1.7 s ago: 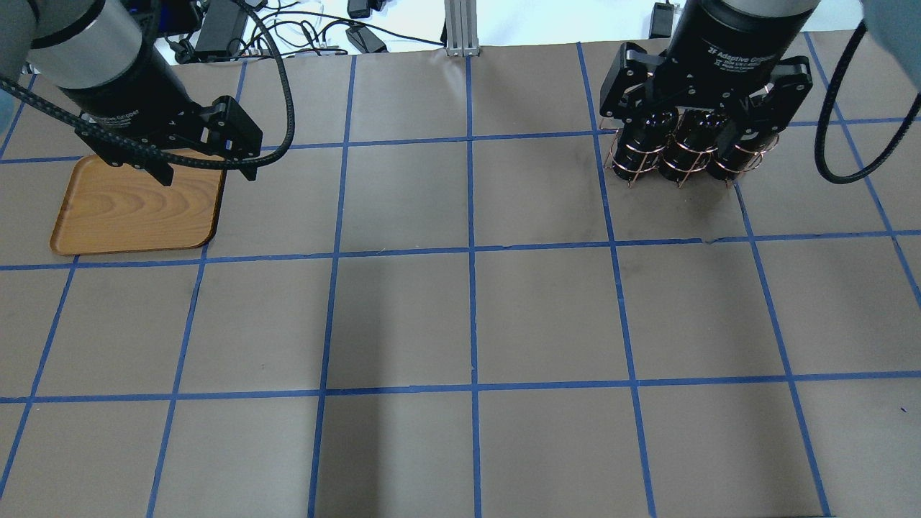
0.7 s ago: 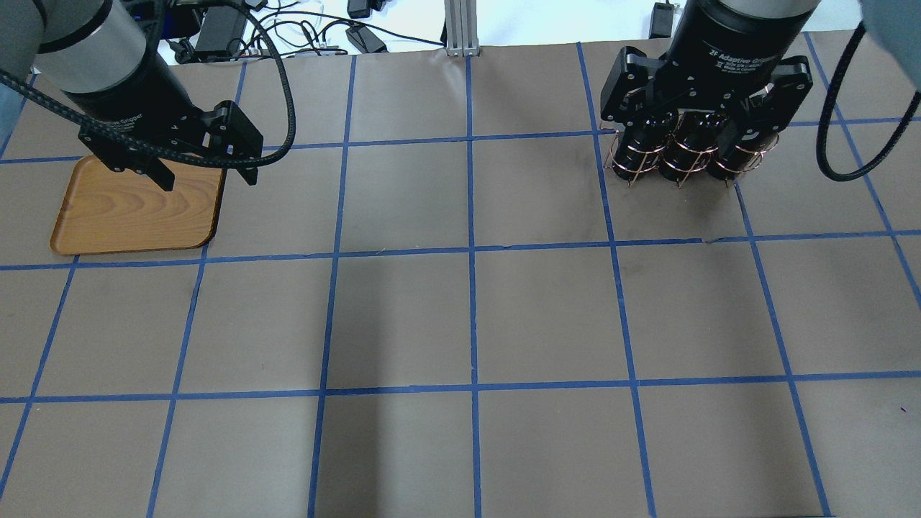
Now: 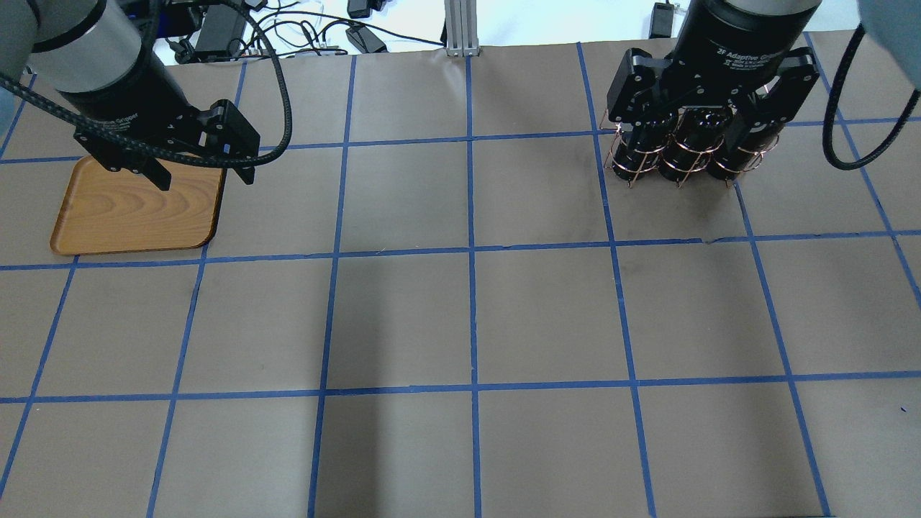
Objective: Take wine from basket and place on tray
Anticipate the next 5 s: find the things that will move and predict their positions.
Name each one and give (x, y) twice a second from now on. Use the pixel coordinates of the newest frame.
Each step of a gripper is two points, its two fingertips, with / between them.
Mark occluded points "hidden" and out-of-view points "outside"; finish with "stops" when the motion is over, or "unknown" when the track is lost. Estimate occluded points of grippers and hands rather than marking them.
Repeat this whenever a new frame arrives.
dark wine bottle: (699, 131) (699, 131) (699, 131) (699, 131) (699, 131) (699, 131) (699, 131) (720, 99) (736, 92) (657, 186) (530, 223)
robot's left gripper: (171, 183)/(247, 178) (170, 183)/(246, 178) (170, 183)/(246, 178) (171, 185)/(247, 180) (172, 186)/(248, 181) (172, 186)/(248, 181) (172, 186)/(248, 181) (171, 185)/(247, 180) (171, 184)/(246, 178) (161, 177)/(236, 170) (103, 171)/(178, 156)
robot's right gripper: (633, 143)/(726, 144) (668, 122)/(754, 115) (731, 82)/(807, 70) (716, 76)/(782, 66) (700, 89)/(757, 82) (705, 92)/(750, 86) (722, 89)/(743, 86) (746, 52)/(771, 49) (789, 46)/(819, 43) (671, 135)/(700, 134) (508, 189)/(534, 191)

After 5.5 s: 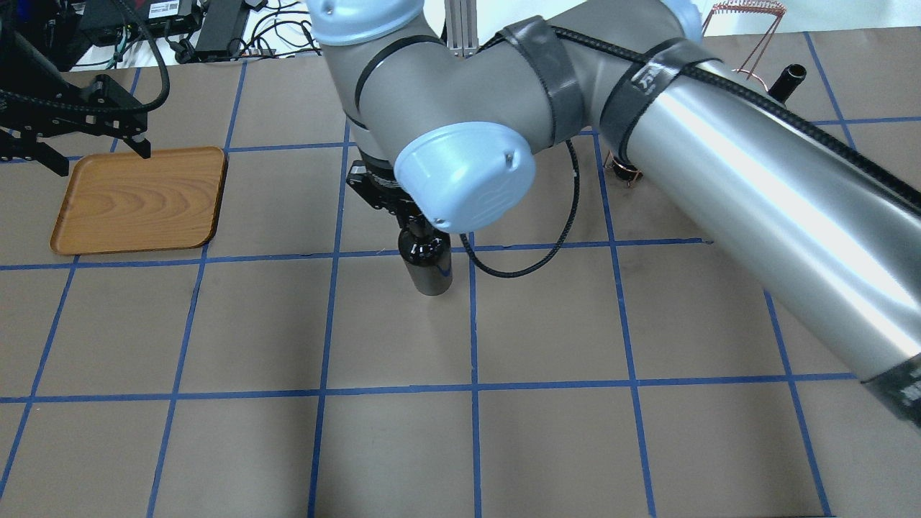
dark wine bottle: (424, 253) (358, 278) (339, 288) (332, 292) stops
robot's left gripper: (69, 168)/(144, 152) (58, 169)/(134, 154) (58, 170)/(134, 155) (59, 171)/(134, 155) (63, 173)/(138, 157) (96, 171)/(167, 156) (167, 179)/(238, 171) (241, 221)/(310, 219) (263, 256)/(329, 257) (275, 270)/(334, 272) (291, 277)/(322, 277)
robot's right gripper: (408, 222)/(431, 228) (338, 250)/(360, 257) (313, 268)/(335, 276) (309, 268)/(333, 277) (287, 254)/(345, 278) (335, 212)/(409, 236) (514, 151)/(598, 164) (616, 161)/(706, 165) (619, 149)/(708, 152) (617, 114)/(706, 118) (614, 71)/(702, 76)

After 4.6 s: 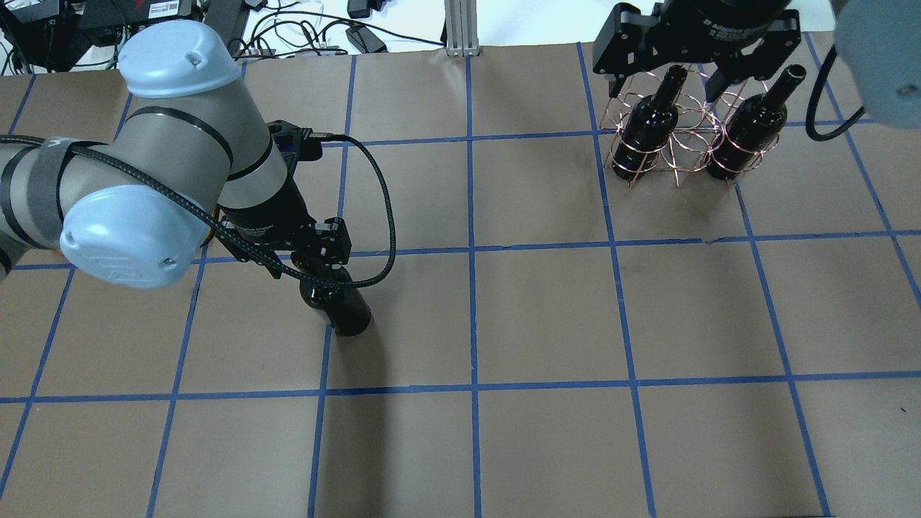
dark wine bottle: (332, 292) (331, 290) (325, 275) (275, 220) (192, 171) (130, 160) (95, 163) (97, 171) (102, 170) stops
robot's left gripper: (276, 271)/(334, 273) (295, 277)/(318, 278) (287, 253)/(309, 254) (234, 181)/(257, 181) (129, 135)/(151, 135) (51, 125)/(72, 125) (26, 131)/(45, 132) (32, 139)/(51, 140) (40, 140)/(59, 141) (18, 128)/(67, 129) (40, 110)/(107, 107)
robot's right gripper: (616, 94)/(705, 98) (615, 70)/(703, 75) (616, 71)/(705, 75) (614, 71)/(702, 76) (613, 73)/(702, 77) stops

